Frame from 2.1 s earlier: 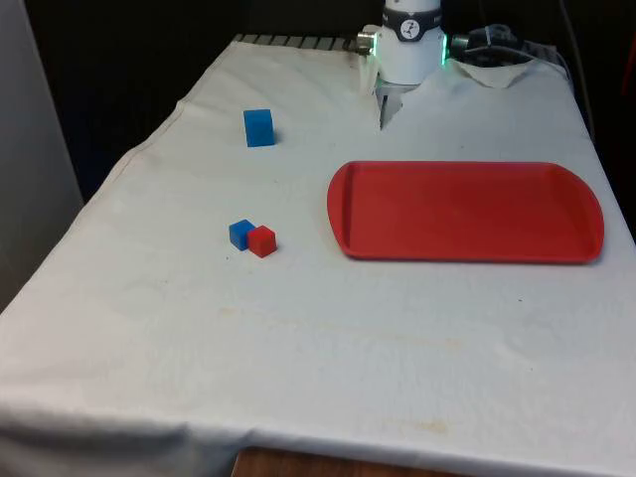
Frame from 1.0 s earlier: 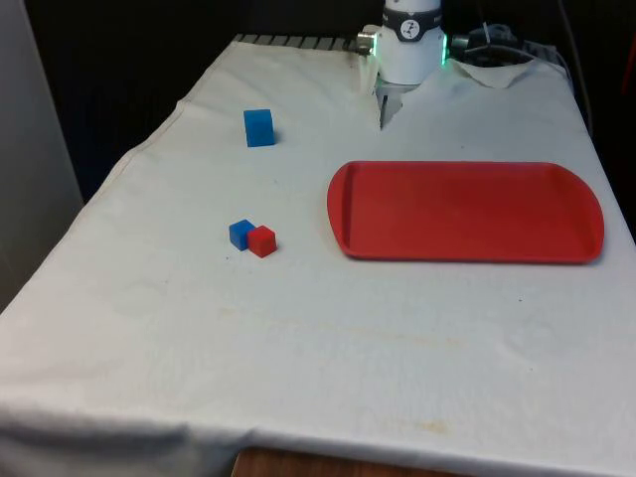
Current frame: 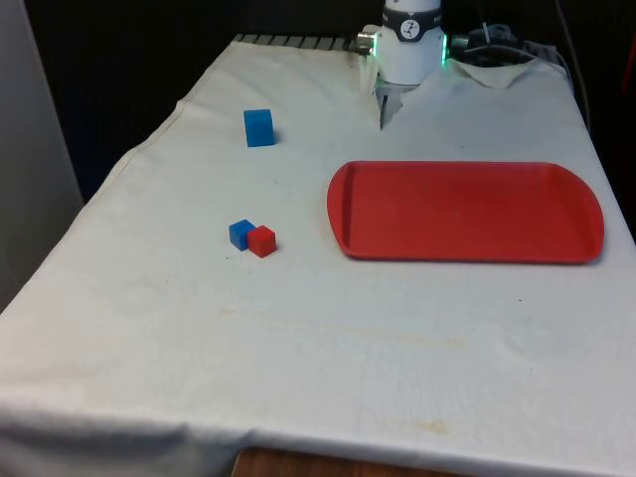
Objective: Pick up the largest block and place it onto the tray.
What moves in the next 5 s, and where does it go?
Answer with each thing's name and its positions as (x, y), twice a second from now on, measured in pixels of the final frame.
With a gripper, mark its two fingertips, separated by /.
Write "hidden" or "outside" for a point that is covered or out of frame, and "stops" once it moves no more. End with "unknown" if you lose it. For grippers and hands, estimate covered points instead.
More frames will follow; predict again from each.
large blue block: (259, 128) (259, 128) (259, 128) (259, 128) (259, 128) (259, 128) (259, 128) (257, 128) (255, 128) (253, 117) (254, 100)
gripper: outside outside outside (261, 67)/(320, 70) (252, 78)/(309, 81) (239, 97)/(293, 100) (232, 110)/(282, 112) (235, 117)/(277, 119) (237, 124)/(271, 125) (235, 118)/(268, 119) (236, 101)/(270, 102)

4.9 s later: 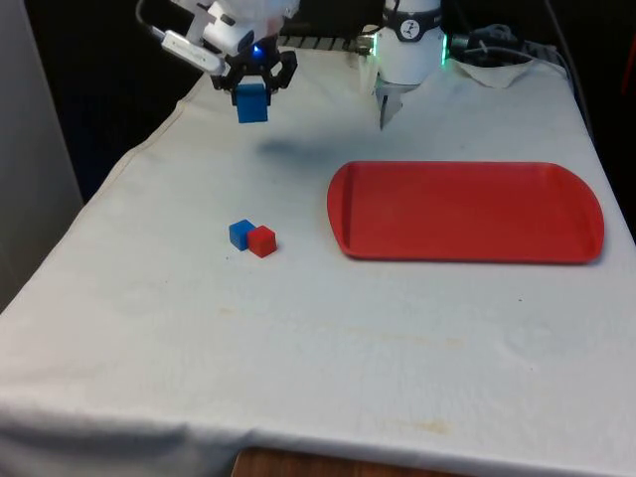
large blue block: (252, 103) (260, 84) (273, 74) (290, 75) (318, 82) (354, 93) (391, 107) (418, 133) (423, 169) (427, 201) (428, 207)
gripper: (235, 104)/(268, 105) (241, 86)/(277, 86) (253, 76)/(292, 75) (269, 76)/(309, 76) (297, 83)/(338, 83) (333, 95)/(375, 94) (369, 108)/(413, 107) (398, 133)/(440, 131) (404, 169)/(443, 166) (402, 178)/(454, 176) (406, 162)/(464, 161)

